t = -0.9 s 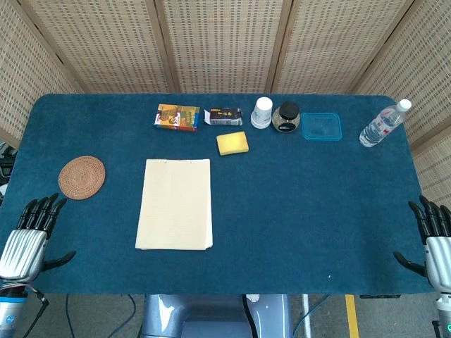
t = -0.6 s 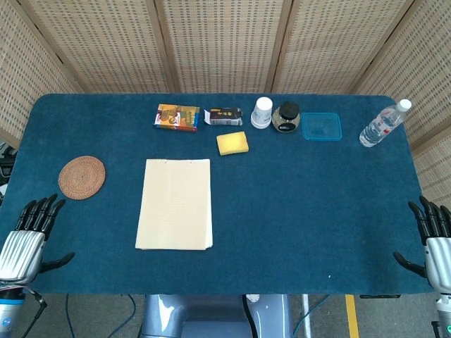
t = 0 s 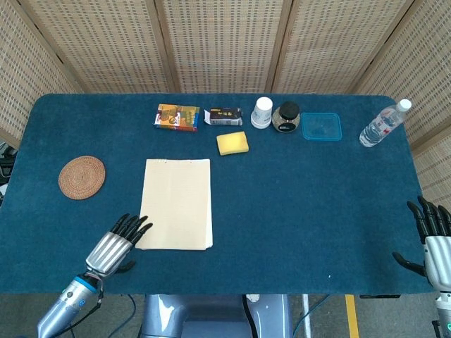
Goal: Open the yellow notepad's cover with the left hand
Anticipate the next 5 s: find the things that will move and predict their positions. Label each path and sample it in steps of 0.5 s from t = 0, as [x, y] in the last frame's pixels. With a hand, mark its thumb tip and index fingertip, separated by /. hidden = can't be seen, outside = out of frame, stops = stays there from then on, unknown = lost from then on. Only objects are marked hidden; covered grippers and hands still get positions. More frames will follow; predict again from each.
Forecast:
yellow notepad: [175, 204] [175, 204] [176, 204] [176, 204] [177, 203] [178, 202] [179, 200] [181, 198] stops
left robot hand: [135, 263]/[152, 224] [147, 254]/[164, 220] [145, 250]/[163, 216] [145, 249]/[162, 216] [146, 246]/[163, 214] [148, 243]/[165, 211] [152, 236]/[170, 200] [151, 234]/[172, 197] [155, 229]/[178, 192] [158, 230]/[172, 210] [160, 230]/[170, 216]

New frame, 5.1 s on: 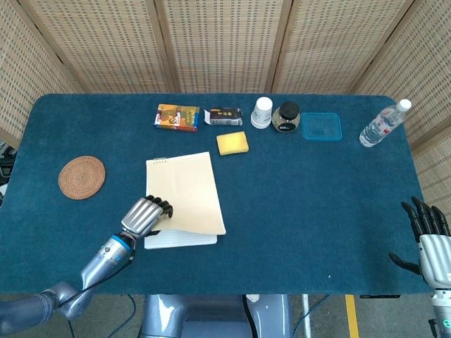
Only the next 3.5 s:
yellow notepad: [183, 200] [173, 226] [170, 248] [167, 241] [151, 212] [137, 190] [141, 195] [141, 195]
left robot hand: [161, 230]/[171, 216] [148, 251]/[158, 240] [148, 262]/[154, 256] [139, 208]/[136, 200] [111, 160]/[101, 153] [88, 137]/[75, 131] [88, 137]/[49, 105] [85, 151]/[49, 106]
right robot hand: [389, 254]/[402, 202] [387, 254]/[398, 203] [385, 254]/[395, 204] [385, 254]/[395, 204] [383, 254]/[392, 204] [381, 254]/[389, 204] stops

